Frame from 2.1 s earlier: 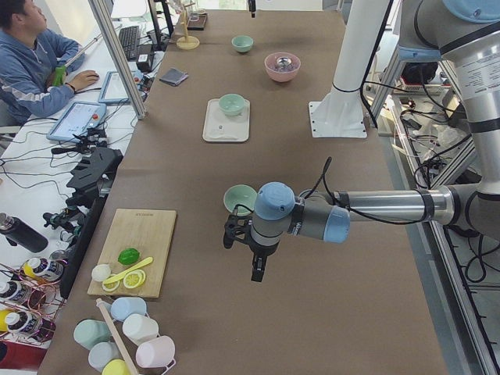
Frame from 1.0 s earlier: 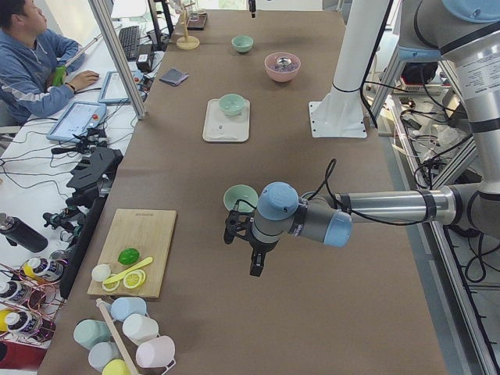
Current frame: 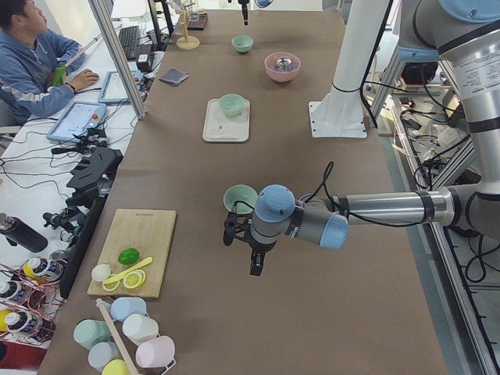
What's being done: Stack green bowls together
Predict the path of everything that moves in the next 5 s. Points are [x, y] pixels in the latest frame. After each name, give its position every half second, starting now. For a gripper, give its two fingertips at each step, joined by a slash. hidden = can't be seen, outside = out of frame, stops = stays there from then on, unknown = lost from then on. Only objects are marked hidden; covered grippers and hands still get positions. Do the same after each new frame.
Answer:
green bowl: [242, 44] [242, 44] [239, 45] [234, 46] [230, 52] [232, 64] [237, 79] [239, 87] hidden hidden hidden
green bowl: [241, 200] [241, 200] [241, 200] [241, 200] [241, 200] [239, 192] [236, 180] [235, 162] [235, 135] [235, 111] [234, 104]
left gripper: [246, 25]/[246, 23] [241, 37]/[241, 34] [237, 42]/[237, 40] [234, 43]/[234, 41] [234, 49]/[232, 47] [237, 61]/[235, 59] [242, 75]/[240, 73] [243, 85]/[242, 84] [241, 91]/[240, 89] [238, 93]/[237, 91] [237, 74]/[234, 73]
right gripper: [255, 275]/[255, 272] [256, 279]/[257, 276] [255, 278]/[256, 274] [254, 273]/[255, 269] [247, 246]/[248, 239] [242, 223]/[243, 215] [239, 202]/[239, 197] [237, 177]/[237, 173] [238, 145]/[238, 142] [238, 118]/[239, 115] [239, 111]/[240, 108]

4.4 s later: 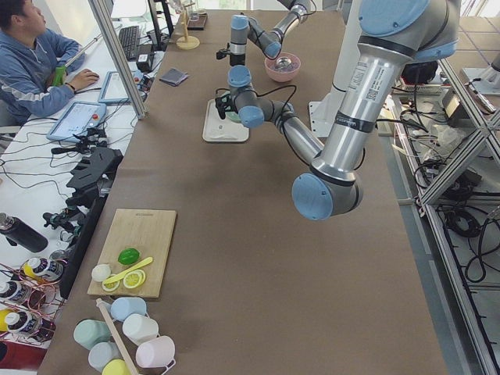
green bowl: [235, 112] [234, 105] [233, 97] [232, 92] [231, 95] [230, 97] stops
left gripper: [238, 96]/[237, 94] [237, 77]/[235, 75] [237, 57]/[232, 57] [236, 40]/[231, 41] [239, 36]/[236, 35] [241, 32]/[242, 30] [244, 28]/[247, 25] [249, 22]/[251, 20] [251, 19]/[252, 18] stops
right gripper: [238, 119]/[239, 116] [239, 112]/[240, 109] [239, 105]/[240, 102] [239, 102]/[241, 99] [241, 122]/[242, 118] [243, 142]/[244, 136] [246, 175]/[247, 169] [254, 242]/[257, 238] [254, 269]/[258, 267] [248, 267]/[253, 266] [242, 265]/[248, 265]

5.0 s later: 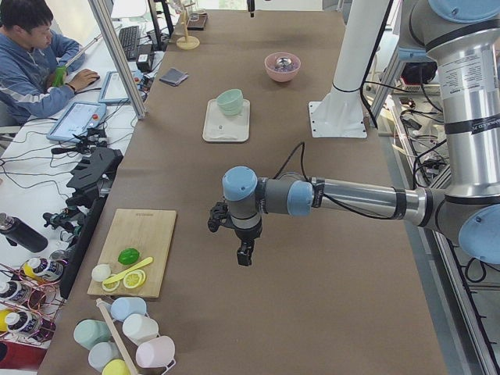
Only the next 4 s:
right gripper: [242, 265]/[248, 265] [249, 275]/[255, 276] [257, 286]/[262, 287] stops

